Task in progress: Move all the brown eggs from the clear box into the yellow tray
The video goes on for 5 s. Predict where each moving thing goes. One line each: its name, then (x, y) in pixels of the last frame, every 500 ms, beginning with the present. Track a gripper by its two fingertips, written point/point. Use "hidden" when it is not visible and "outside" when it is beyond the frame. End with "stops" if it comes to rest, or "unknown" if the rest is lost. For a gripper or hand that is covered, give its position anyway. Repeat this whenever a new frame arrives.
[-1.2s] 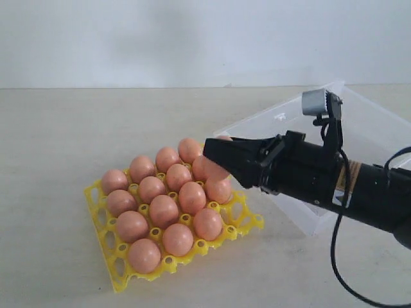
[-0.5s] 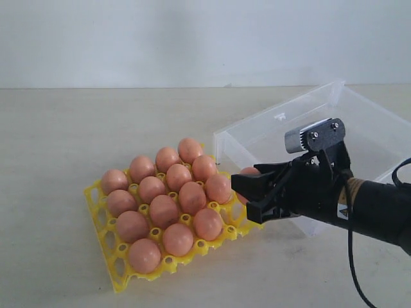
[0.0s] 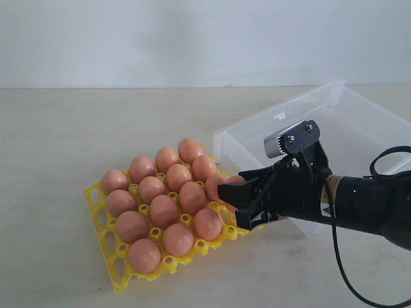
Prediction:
brown egg: (236, 193) (234, 205) (234, 208) stops
robot's right gripper: (221, 189)/(238, 178) (218, 202)/(234, 191) (217, 204)/(233, 192) (215, 204)/(234, 191) (236, 93)/(259, 82) (300, 32)/(301, 31) outside outside (408, 171)/(408, 170) outside outside

